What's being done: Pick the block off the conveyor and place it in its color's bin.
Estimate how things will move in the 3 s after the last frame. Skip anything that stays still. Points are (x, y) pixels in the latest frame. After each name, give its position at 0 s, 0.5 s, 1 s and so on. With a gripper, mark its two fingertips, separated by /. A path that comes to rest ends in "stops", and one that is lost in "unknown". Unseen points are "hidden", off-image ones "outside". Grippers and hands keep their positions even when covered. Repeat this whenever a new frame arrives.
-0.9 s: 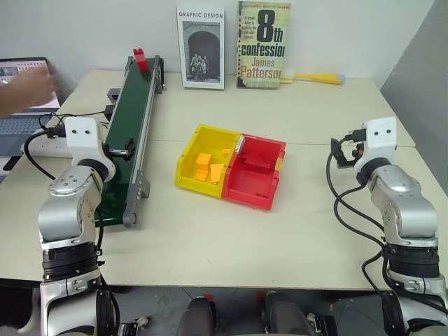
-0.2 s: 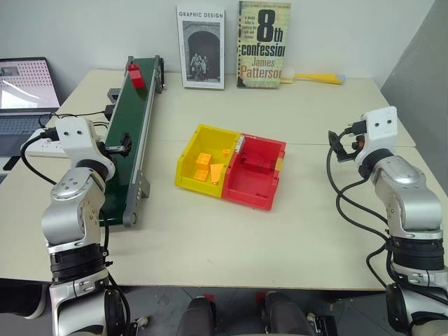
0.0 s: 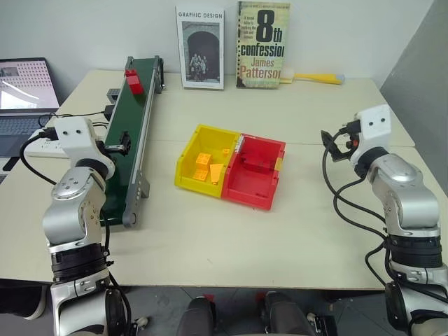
red toy block: (134, 82) (132, 96) (127, 113) (122, 132) (115, 139) (195, 117) (247, 167)
left gripper: (87, 134)/(125, 132) (93, 131)/(128, 129) (99, 132)/(132, 131) (108, 135)/(129, 134) (107, 135)/(123, 134) (198, 109)/(211, 116) (263, 150)/(271, 167)
right gripper: (322, 130)/(356, 123) (254, 139)/(266, 108) (246, 148)/(257, 116) (245, 150)/(256, 119) (244, 150)/(256, 119) (264, 157)/(283, 126) (282, 183)/(298, 149)

